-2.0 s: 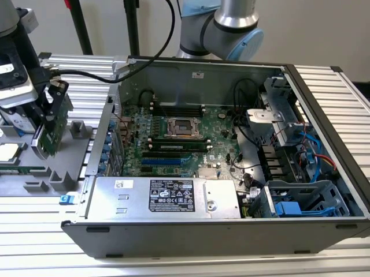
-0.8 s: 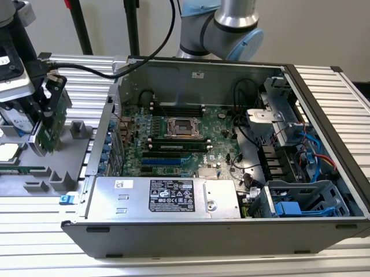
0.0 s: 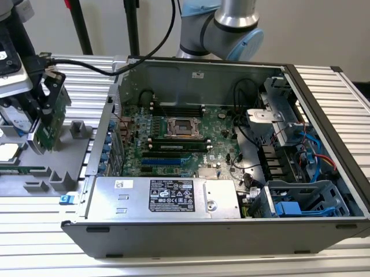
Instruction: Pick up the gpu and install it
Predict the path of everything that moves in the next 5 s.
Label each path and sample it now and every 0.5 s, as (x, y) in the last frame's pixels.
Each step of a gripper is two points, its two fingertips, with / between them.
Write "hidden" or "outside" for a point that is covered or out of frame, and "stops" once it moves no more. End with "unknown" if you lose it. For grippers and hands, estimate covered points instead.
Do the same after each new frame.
green graphics card: (49, 119) (48, 117) (48, 116) (47, 114) (47, 112) (46, 111) (45, 109) (45, 107) (44, 106) stops
gripper: (48, 136)/(48, 136) (48, 135)/(48, 135) (47, 134)/(47, 134) (46, 132)/(46, 132) (45, 131)/(45, 131) (44, 129)/(44, 129) (44, 128)/(44, 128) (43, 126)/(43, 126) (42, 125)/(42, 125) stops

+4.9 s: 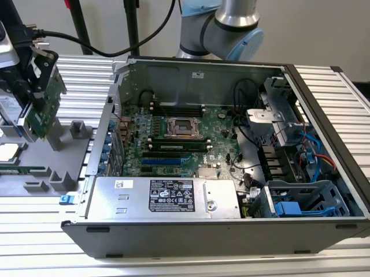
green graphics card: (43, 103) (43, 102) (42, 101) (41, 101) (41, 100) (41, 99) (40, 99) (40, 98) (39, 96) (38, 95) (38, 93)
gripper: (42, 124)/(42, 124) (41, 123)/(41, 123) (41, 122)/(41, 122) (40, 122)/(40, 122) (40, 121)/(40, 121) (40, 121)/(40, 121) (40, 121)/(40, 121) (39, 120)/(39, 120) (39, 119)/(39, 119) (38, 117)/(38, 117) (37, 116)/(37, 116)

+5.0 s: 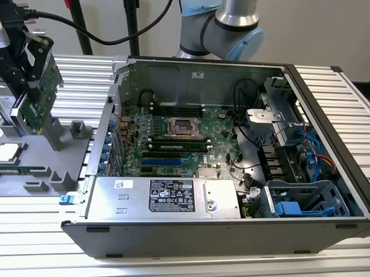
green graphics card: (38, 93) (37, 91) (35, 89) (34, 87) (33, 85) (32, 84) (31, 82) (31, 82) stops
gripper: (37, 116)/(37, 116) (36, 114)/(36, 114) (35, 112)/(35, 112) (34, 110)/(34, 110) (33, 109)/(33, 109) (33, 107)/(33, 107) (32, 106)/(32, 106) (31, 104)/(31, 104) stops

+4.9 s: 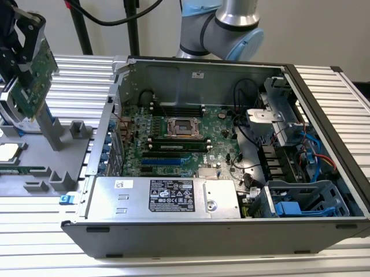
green graphics card: (29, 80) (31, 80) (34, 80) (38, 81) (42, 81) (46, 82) (50, 83) (55, 83) (59, 84) (64, 84) (68, 85)
gripper: (30, 103)/(30, 103) (32, 103)/(32, 103) (35, 103)/(35, 103) (39, 103)/(39, 103) (42, 103)/(42, 103) (46, 103)/(46, 103) (51, 103)/(51, 103) (56, 103)/(56, 103) (61, 103)/(61, 103) (65, 103)/(65, 103) (70, 103)/(70, 103)

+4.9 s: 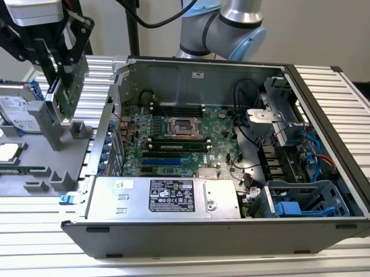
green graphics card: (67, 85) (72, 85) (76, 86) (81, 86) (85, 87) (90, 87) (96, 87) (102, 88) (108, 88) (112, 88) (116, 88)
gripper: (69, 103)/(69, 103) (73, 103)/(73, 103) (77, 103)/(77, 103) (82, 103)/(82, 103) (86, 103)/(86, 103) (92, 103)/(92, 103) (97, 103)/(97, 103) (102, 103)/(102, 103) (110, 103)/(110, 103) (115, 103)/(115, 103) (119, 103)/(119, 103)

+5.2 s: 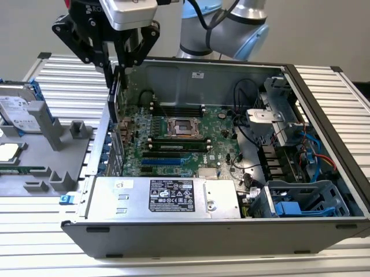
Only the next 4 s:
green graphics card: (117, 88) (122, 88) (126, 88) (131, 88) (135, 88) (139, 88) (143, 88) (149, 88) (155, 88)
gripper: (121, 103)/(121, 103) (126, 102)/(126, 102) (130, 102)/(130, 102) (134, 102)/(134, 102) (137, 102)/(137, 102) (141, 102)/(141, 102) (145, 102)/(145, 102) (150, 102)/(150, 102) (155, 102)/(155, 102)

